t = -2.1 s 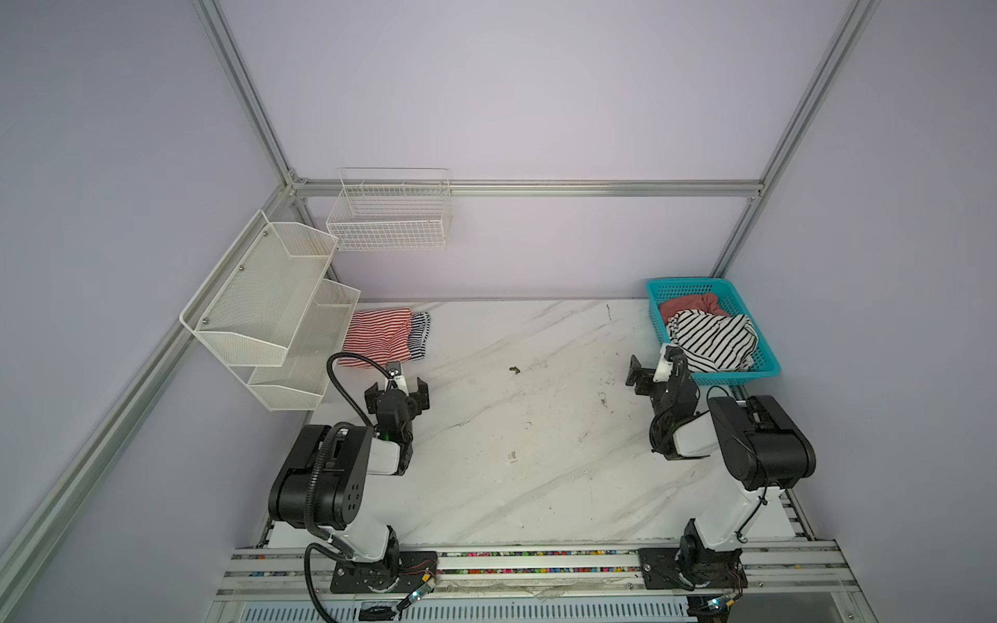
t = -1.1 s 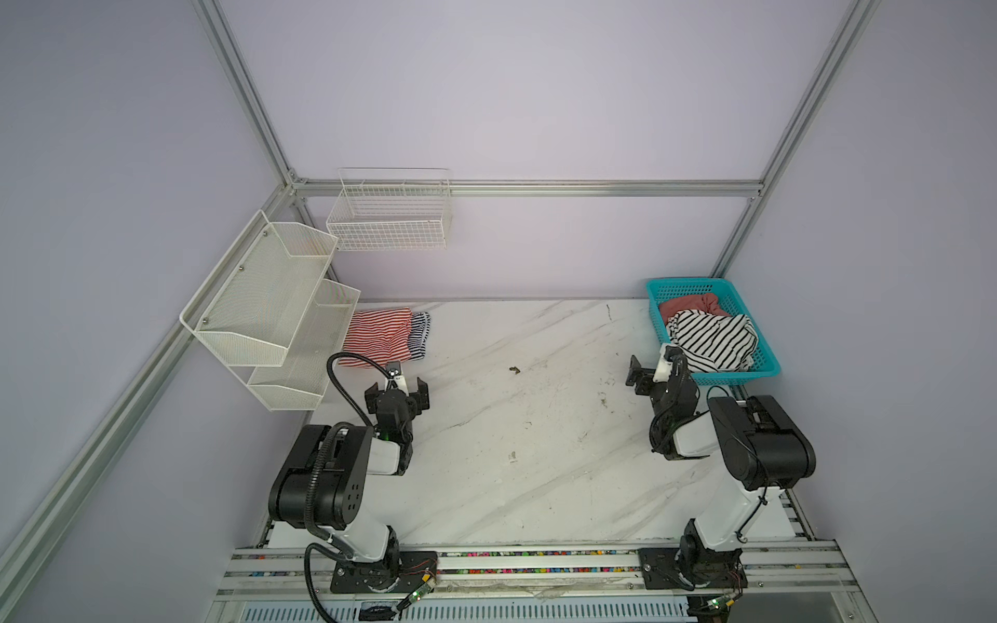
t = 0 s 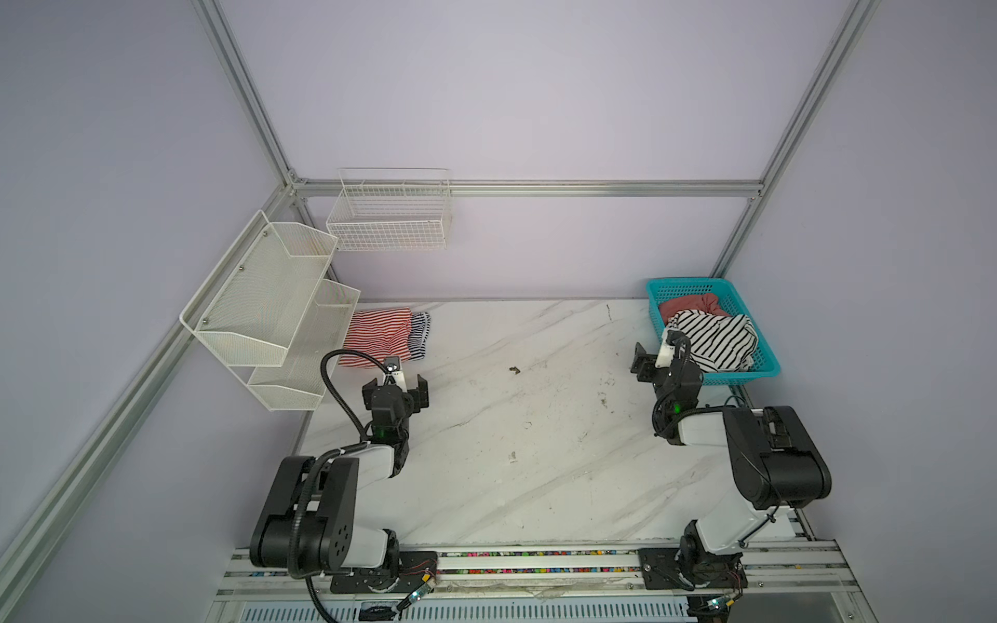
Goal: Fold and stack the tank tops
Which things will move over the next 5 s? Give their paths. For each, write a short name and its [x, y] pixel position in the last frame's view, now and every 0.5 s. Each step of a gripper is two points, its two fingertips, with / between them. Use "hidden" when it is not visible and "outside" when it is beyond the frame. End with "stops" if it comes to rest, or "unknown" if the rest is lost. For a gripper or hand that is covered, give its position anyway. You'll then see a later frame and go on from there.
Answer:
black-and-white striped tank top: [712, 341] [712, 341] [712, 341] [712, 341] [712, 341] [713, 337] [715, 331] [721, 297] [625, 275] [575, 314] [539, 374]
robot's left gripper: [379, 380]/[417, 377] [394, 364]/[431, 363] [427, 363]/[458, 360] [442, 374]/[472, 372] [449, 373]/[479, 371] [451, 376]/[480, 374] [451, 377]/[481, 375] [449, 370]/[479, 369] [441, 361]/[473, 360] stops
robot's right gripper: [635, 347]/[665, 348] [644, 296]/[676, 298] [688, 307]/[716, 318] [697, 332]/[722, 345] [702, 342]/[711, 347] [711, 337]/[711, 337] [733, 296]/[734, 296] [744, 217]/[744, 217] [671, 180]/[671, 180] [566, 264]/[567, 264] [546, 381]/[546, 381]

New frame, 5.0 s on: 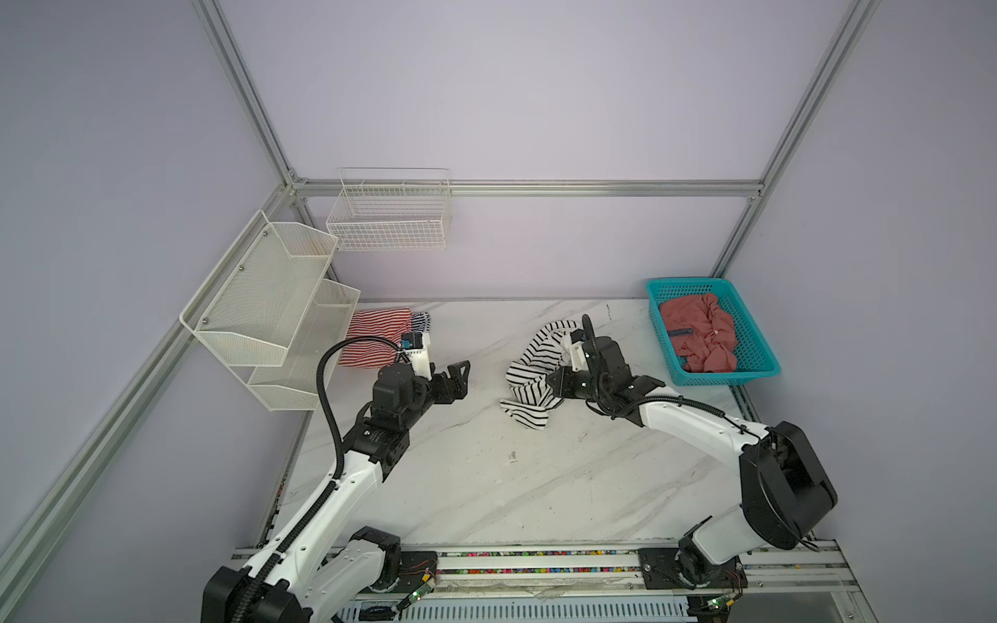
black-and-white striped tank top: [539, 374] [541, 377] [543, 381] [545, 383] [545, 383] [545, 383] [543, 383] [538, 383] [520, 389] stops
robot's left gripper: [436, 365]/[468, 363] [467, 409]/[495, 408] [479, 412]/[508, 409] [493, 408]/[517, 403] [508, 414]/[523, 412] [508, 420]/[519, 418] [511, 423]/[520, 421] [508, 419]/[509, 419] [491, 393]/[491, 393] [515, 337]/[515, 337] [512, 335]/[512, 335]
robot's right gripper: [545, 379]/[545, 379] [557, 412]/[557, 412] [564, 433]/[564, 433] [563, 440]/[563, 440] [563, 440]/[563, 440] [561, 440]/[562, 440] [561, 440]/[561, 440] [552, 429]/[570, 432] [550, 392]/[567, 394] [543, 375]/[563, 378] [526, 388]/[539, 390]

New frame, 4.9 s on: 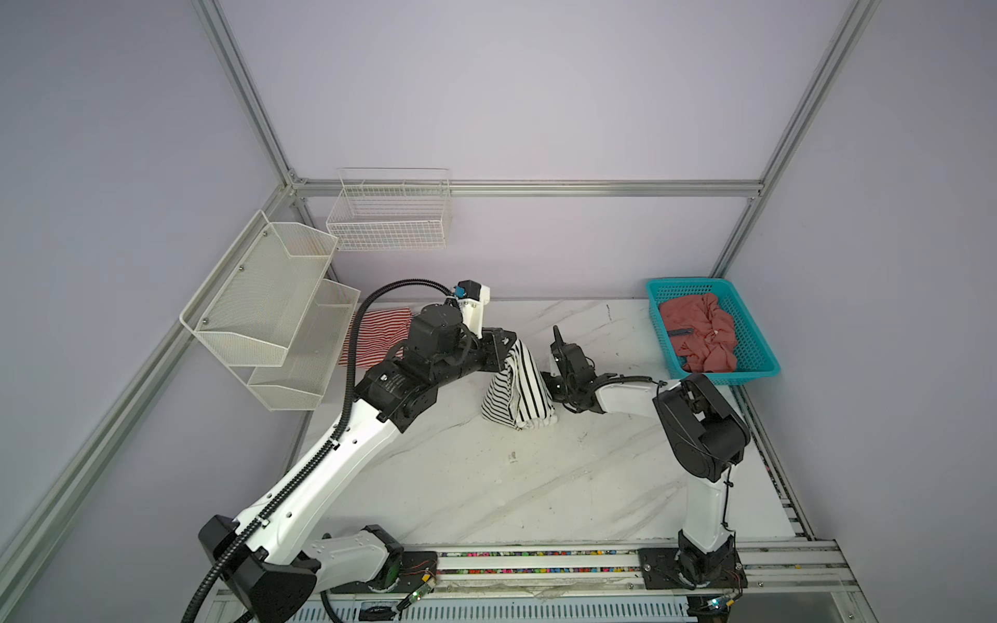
black-and-white striped tank top: [519, 392] [512, 392] [506, 392] [506, 387] [503, 384] [500, 377] [509, 362] [505, 365] [498, 375] stops
robot's left gripper: [515, 336]/[515, 336] [496, 340]/[497, 340] [490, 331]/[490, 331] [479, 333]/[480, 332] [475, 326]/[475, 326] [475, 321]/[476, 321] [475, 316]/[475, 316] [465, 371]/[465, 370] [456, 373]/[456, 373] [447, 372]/[448, 372] [444, 372]/[444, 371]
robot's right gripper: [524, 386]/[541, 389] [537, 380]/[547, 383] [534, 390]/[543, 391] [511, 411]/[525, 411] [518, 386]/[533, 388] [526, 371]/[526, 371] [543, 314]/[543, 313] [535, 369]/[536, 368] [524, 365]/[538, 364] [536, 389]/[538, 389] [529, 394]/[532, 395]

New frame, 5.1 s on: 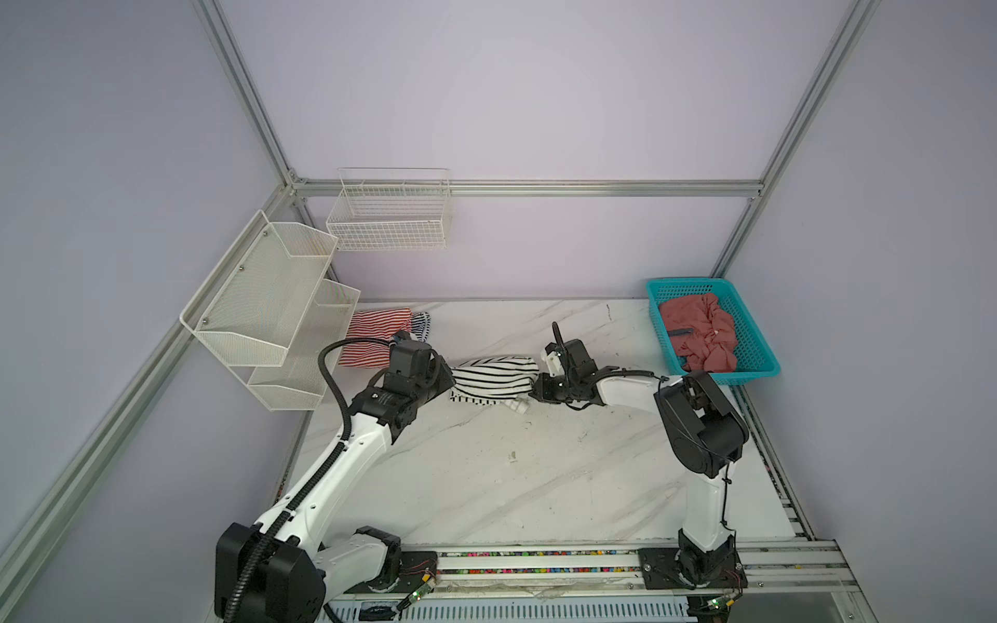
black-and-white striped tank top: [494, 380] [494, 380] [494, 380] [493, 379] [492, 378] [496, 368] [521, 327] [542, 327] [534, 320] [537, 289] [541, 354]
robot's left gripper: [444, 372]/[444, 371] [445, 375]/[445, 375] [445, 377]/[445, 376] [444, 378]/[444, 377] [440, 379]/[440, 379] [431, 366]/[431, 366] [437, 283]/[438, 282] [439, 285]/[439, 285] [470, 253]/[470, 253] [470, 204]/[470, 204] [485, 389]/[485, 388]
robot's right gripper: [528, 393]/[531, 394] [522, 386]/[528, 387] [520, 385]/[528, 386] [522, 383]/[528, 384] [526, 385]/[526, 385] [543, 353]/[544, 353] [600, 274]/[600, 274] [629, 270]/[630, 270] [600, 243]/[600, 243] [622, 203]/[623, 203] [603, 369]/[603, 369]

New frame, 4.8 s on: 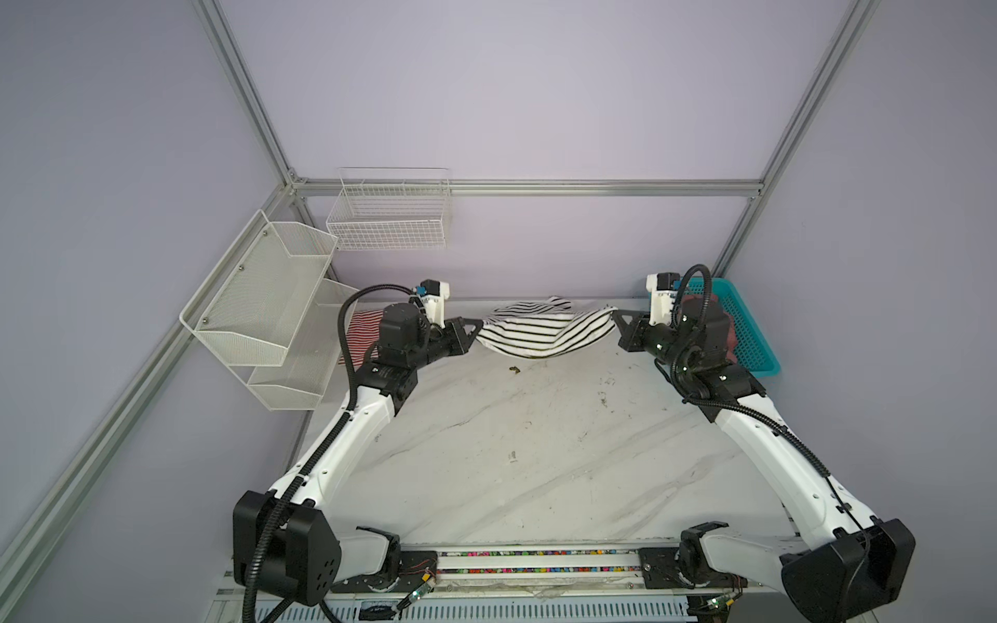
black-and-white striped tank top: [541, 329] [542, 392] [547, 411] [547, 414] [547, 414] [547, 414] [551, 411] [561, 404] [553, 398] [544, 395] [542, 394]
robot's left gripper: [481, 319]/[481, 319] [480, 432]/[480, 432] [467, 467]/[473, 465] [451, 471]/[469, 464] [501, 350]/[513, 347] [514, 361]/[523, 358] [502, 367]/[511, 365] [487, 401]/[496, 398] [499, 441]/[508, 436] [470, 412]/[482, 407] [490, 373]/[499, 370]
robot's right gripper: [612, 310]/[613, 310] [607, 410]/[607, 410] [621, 452]/[626, 454] [619, 450]/[628, 454] [587, 424]/[596, 428] [582, 411]/[592, 414] [586, 399]/[598, 402] [581, 367]/[594, 369] [558, 348]/[571, 347] [541, 356]/[557, 353] [567, 375]/[583, 374]

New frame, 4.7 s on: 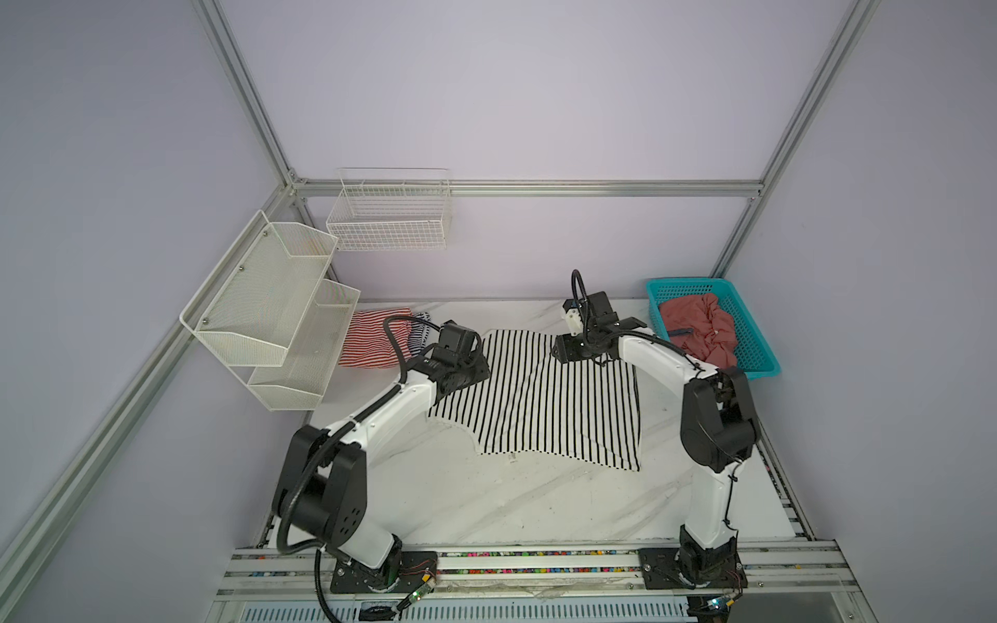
robot's left gripper: [473, 372]/[485, 367] [493, 377]/[502, 373] [480, 378]/[489, 373] [469, 379]/[476, 374] [455, 383]/[463, 377] [452, 383]/[466, 377] [465, 427]/[480, 424] [468, 449]/[483, 447] [463, 455]/[480, 451] [461, 459]/[477, 455] [463, 459]/[473, 456]
robot's right gripper: [550, 354]/[566, 351] [572, 394]/[589, 393] [576, 395]/[594, 395] [582, 402]/[600, 403] [575, 386]/[592, 387] [590, 376]/[605, 378] [616, 417]/[627, 419] [624, 437]/[632, 439] [621, 444]/[632, 447] stops

